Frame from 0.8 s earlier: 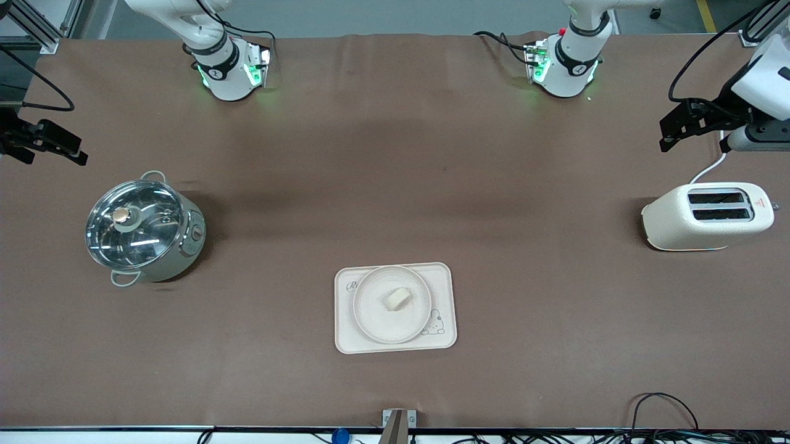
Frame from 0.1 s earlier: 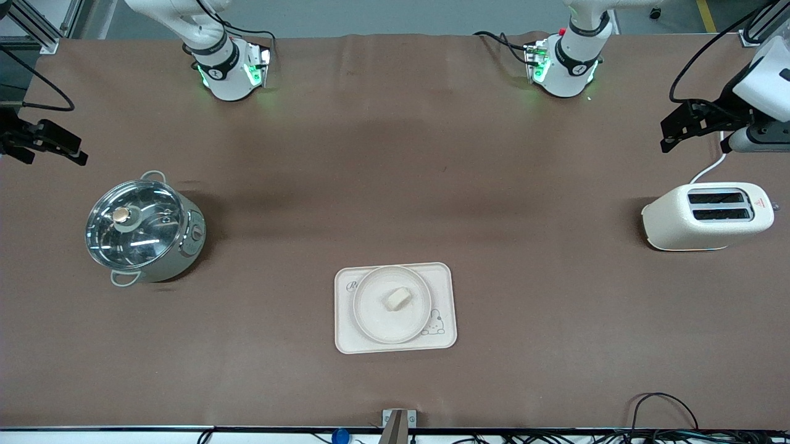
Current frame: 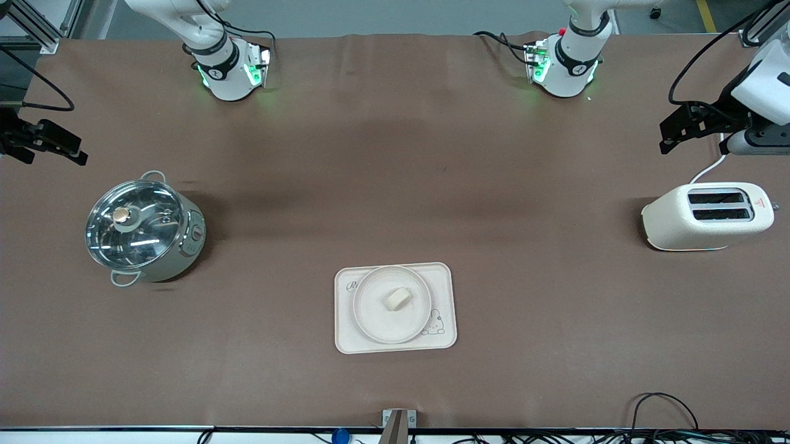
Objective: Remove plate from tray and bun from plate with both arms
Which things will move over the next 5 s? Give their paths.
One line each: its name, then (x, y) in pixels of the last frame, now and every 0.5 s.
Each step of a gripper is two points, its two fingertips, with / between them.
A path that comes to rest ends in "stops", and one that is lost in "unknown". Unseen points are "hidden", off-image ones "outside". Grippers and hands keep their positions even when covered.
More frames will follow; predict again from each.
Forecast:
round cream plate: (393, 305) (393, 305) (393, 305) (393, 305) (393, 305) (393, 304) (394, 304) (396, 304) (395, 277) (392, 231) (391, 219)
small white bun: (397, 298) (397, 298) (397, 298) (397, 298) (397, 298) (398, 298) (399, 298) (401, 297) (399, 271) (394, 227) (391, 213)
robot's left gripper: (664, 150)/(719, 150) (663, 153)/(718, 153) (663, 155)/(718, 156) (661, 159)/(715, 160) (660, 167)/(714, 167) (668, 170)/(721, 169) (669, 170)/(722, 169) (669, 170)/(722, 169) (665, 170)/(718, 170) (630, 174)/(681, 171) (552, 211)/(594, 202)
robot's right gripper: (33, 159)/(83, 160) (34, 159)/(83, 161) (86, 180)/(131, 176) (202, 249)/(237, 245) (297, 272)/(329, 272) (323, 289)/(353, 290) (342, 300)/(364, 301) (355, 303)/(357, 303) (362, 285)/(363, 285) (355, 229)/(357, 229) (348, 224)/(359, 221)

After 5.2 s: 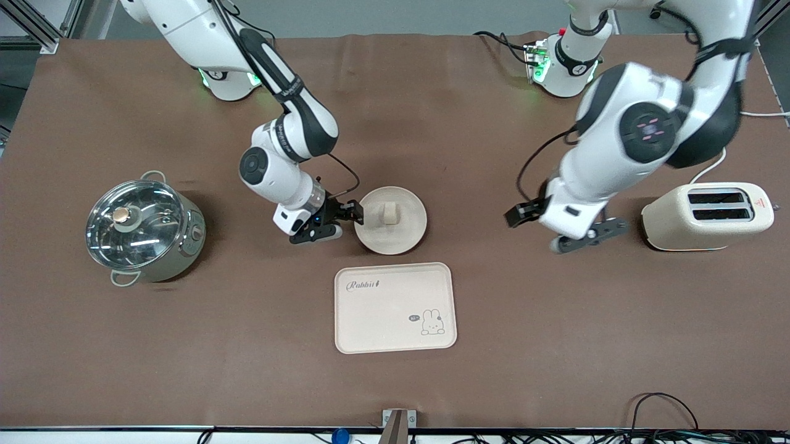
small white bun: (390, 213) (390, 213) hidden hidden hidden hidden hidden (546, 270) stops
robot's left gripper: (514, 223)/(553, 210) (431, 226)/(464, 211) (374, 212)/(404, 205) (380, 216)/(406, 211) (377, 219)/(395, 216) (406, 239)/(413, 237) (512, 276)/(520, 273) (542, 280)/(554, 274) (542, 292)/(569, 277) (592, 268)/(636, 257) (642, 211)/(694, 208)
robot's right gripper: (340, 227)/(360, 222) (257, 238)/(288, 234) (145, 211)/(185, 208) (48, 157)/(98, 157) (54, 160)/(105, 161) (47, 164)/(96, 167) (34, 158)/(85, 161) (35, 161)/(85, 164) (27, 162)/(78, 165) stops

